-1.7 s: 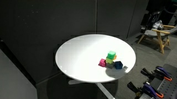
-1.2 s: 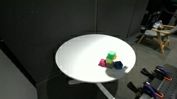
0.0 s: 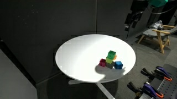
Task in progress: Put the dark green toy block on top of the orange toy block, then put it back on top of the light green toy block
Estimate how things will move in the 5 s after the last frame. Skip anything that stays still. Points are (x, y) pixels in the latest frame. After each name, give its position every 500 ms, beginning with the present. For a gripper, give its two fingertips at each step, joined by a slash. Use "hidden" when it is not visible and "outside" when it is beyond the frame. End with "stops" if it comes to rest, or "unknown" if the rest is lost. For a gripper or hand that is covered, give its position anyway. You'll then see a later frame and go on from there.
gripper: (133, 28)/(127, 31) (124, 34)/(118, 37) (118, 40)/(112, 44) (117, 44)/(111, 48) (117, 46)/(111, 51) (117, 46)/(111, 51) (116, 47)/(111, 52) (114, 49)/(109, 53) (114, 49)/(110, 54) (114, 50)/(110, 55) (113, 52)/(110, 55)

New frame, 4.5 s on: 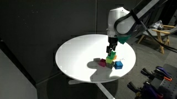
dark green toy block: (111, 55) (111, 55) (111, 55) (113, 52) (114, 50) (117, 47) (119, 46) (117, 47) (116, 49) (115, 50) (115, 50)
gripper: (114, 50)/(110, 55) (113, 52)/(110, 55) (113, 52)/(111, 55) (114, 51)/(111, 53) (116, 47)/(113, 50) (119, 44)/(116, 46) (122, 44)/(118, 46) (120, 46)/(116, 48) (118, 47)/(114, 49) (117, 48)/(114, 50) (117, 49)/(114, 50)

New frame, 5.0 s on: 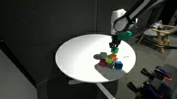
gripper: (117, 49)/(114, 50) (117, 49)/(114, 51) (117, 50)/(114, 51) (117, 50)/(114, 52) (116, 50)/(113, 52) (116, 51)/(113, 52) (117, 49)/(112, 53) (116, 47)/(111, 51) (118, 45)/(112, 48) (121, 42)/(115, 45) (123, 39)/(116, 42)

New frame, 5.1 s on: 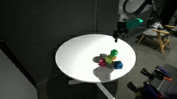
gripper: (123, 39)/(116, 42) (124, 38)/(117, 41) (124, 38)/(118, 41) (123, 39)/(117, 42) (123, 40)/(116, 43) (123, 43)/(116, 46) (121, 45)/(115, 48) (119, 46)/(114, 49) (118, 47)/(113, 50) (118, 48)/(112, 51) (117, 49)/(112, 52)

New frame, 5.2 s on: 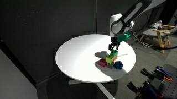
dark green toy block: (114, 53) (114, 53) (114, 53) (114, 51) (114, 48) (113, 48) (113, 50) (112, 51) (111, 52) (111, 53) (111, 54)
gripper: (117, 49)/(112, 52) (116, 51)/(113, 53) (116, 50)/(113, 52) (116, 49)/(113, 50) (116, 46)/(113, 48) (115, 46)/(112, 48) (114, 47)/(111, 49) (113, 48)/(110, 51) (112, 49)/(110, 52) (112, 50)/(110, 53) (113, 51)/(110, 54)

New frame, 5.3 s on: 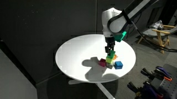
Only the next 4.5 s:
gripper: (113, 50)/(110, 55) (113, 49)/(109, 54) (114, 46)/(110, 52) (120, 44)/(115, 49) (127, 42)/(122, 47) (133, 39)/(128, 44) (137, 38)/(131, 42) (139, 36)/(133, 40) (141, 35)/(135, 39) (141, 36)/(135, 39)

